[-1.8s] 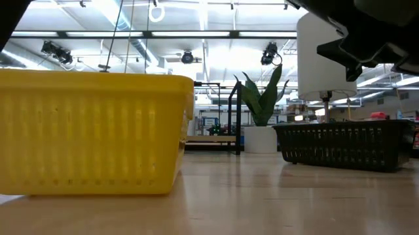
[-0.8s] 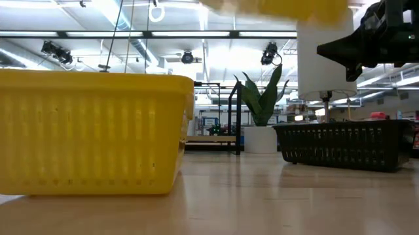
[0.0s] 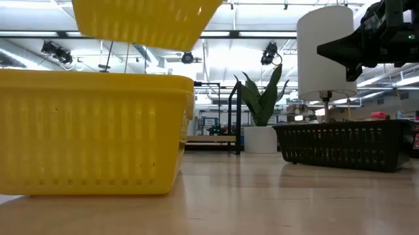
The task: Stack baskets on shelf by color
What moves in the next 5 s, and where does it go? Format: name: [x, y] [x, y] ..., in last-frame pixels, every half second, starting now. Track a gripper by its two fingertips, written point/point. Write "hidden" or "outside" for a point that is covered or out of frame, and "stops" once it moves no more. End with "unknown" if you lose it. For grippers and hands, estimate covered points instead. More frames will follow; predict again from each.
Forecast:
nested pair of yellow baskets: [88, 133] [75, 129] [85, 129] [85, 129] [85, 129] [85, 129] [85, 129] [93, 131] [127, 93] [159, 59] [181, 67]
yellow plastic basket: [148, 13] [92, 59] [85, 98] [88, 106] [88, 106] [88, 106] [88, 106] [95, 114] [127, 81] [159, 51] [181, 61]
robot's left gripper: outside [41, 1]/[39, 1] outside outside outside outside [75, 93]/outside [58, 139]/[2, 138] [84, 111]/[81, 111] [134, 46]/[133, 46] [182, 61]/[182, 61]

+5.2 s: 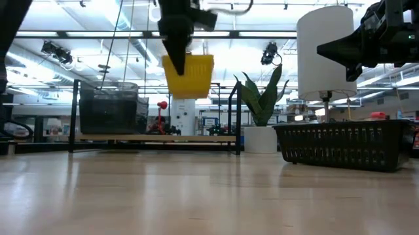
nested pair of yellow baskets: [189, 79] [182, 98] [173, 111] [163, 119] stops
yellow plastic basket: [189, 74] [182, 93] [173, 106] [163, 115] stops
robot's left gripper: [182, 74]/[182, 74] [181, 87]/[181, 87] [164, 120]/[164, 121] [151, 116]/[151, 117] [173, 87]/[172, 90] [230, 53]/[229, 45] [268, 99]/[271, 97] [266, 61]/[265, 62] [175, 52]/[169, 48] [126, 13]/[120, 5] [108, 12]/[103, 4]
robot's right gripper: [316, 50]/[316, 51] [316, 50]/[316, 51] [316, 49]/[316, 50] [316, 49]/[316, 50] [316, 49]/[316, 50] [316, 49]/[316, 50] [316, 49]/[316, 50] [316, 49]/[316, 50] [316, 49]/[316, 50] [323, 15]/[322, 15] [313, 44]/[313, 45]

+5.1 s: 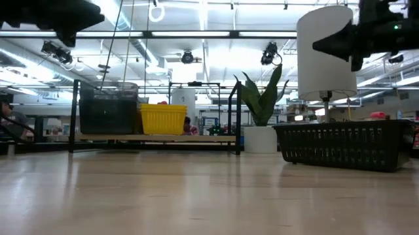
robot's left gripper: [104, 16]/[100, 8] [96, 28]/[91, 20] [94, 35]/[90, 28] stops
robot's right gripper: [312, 46]/[312, 46] [304, 68]/[304, 68] [303, 86]/[304, 86] [303, 102]/[310, 104] [309, 116]/[317, 118] [316, 120]/[326, 122] [317, 135]/[327, 135] [319, 141]/[330, 141] [325, 147]/[328, 147] [328, 144]/[328, 144] [312, 104]/[312, 104]

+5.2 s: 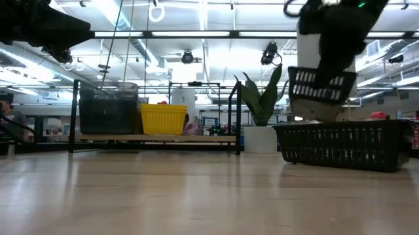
black plastic basket: [320, 93] [342, 95] [352, 104] [355, 120] [348, 128] [345, 135] [346, 140] stops
robot's right gripper: [313, 89]/[313, 89] [378, 101]/[378, 101] [394, 117]/[393, 117] [390, 119]/[385, 119] [362, 112]/[356, 111] [336, 97]/[328, 101] [400, 77]/[397, 87] outside outside outside outside

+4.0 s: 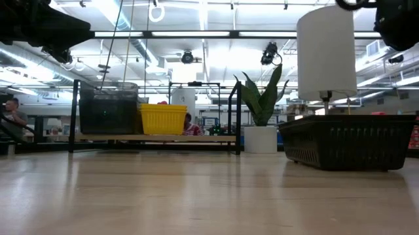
black plastic basket: [346, 146] [346, 146] [346, 146] [346, 146] [349, 143] [351, 140] [356, 141] [362, 146] stops
black plastic basket: [346, 140] [346, 140] [346, 140] [346, 140] [349, 137] [351, 135] [356, 135] [362, 140] stops
black plastic basket: hidden hidden hidden hidden hidden hidden [360, 109] [364, 112] [363, 111] [363, 117] [362, 125]
robot's right gripper: outside outside outside outside outside [354, 53]/[354, 53] [360, 108]/[360, 108] [361, 95]/[359, 95] [366, 96]/[361, 96] [386, 93]/[372, 94] [358, 94]/[343, 95]

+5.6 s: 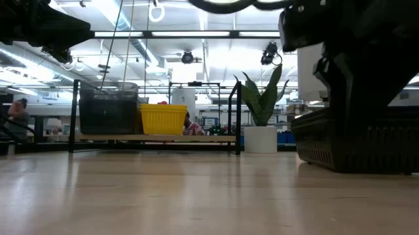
black plastic basket: [361, 147] [361, 146] [299, 126] [241, 106] [212, 93] [205, 92] [197, 100] [195, 96] [202, 104] [210, 112] [212, 120]
black plastic basket: [361, 141] [361, 140] [299, 121] [242, 101] [214, 90] [205, 90] [198, 97] [196, 94] [204, 102] [211, 110] [212, 118]
black plastic basket: [361, 134] [361, 134] [300, 116] [243, 97] [215, 86] [207, 87] [199, 95] [197, 91] [205, 99] [212, 108] [213, 116]
robot's right gripper: [347, 138]/[337, 135] [351, 149]/[348, 147] [300, 125]/[299, 125] [220, 103]/[220, 102] [193, 89]/[193, 89] [193, 91]/[193, 91] [180, 91]/[180, 91] [182, 85]/[182, 85] [194, 100]/[195, 100] [201, 110]/[202, 109] [200, 109]/[201, 108]

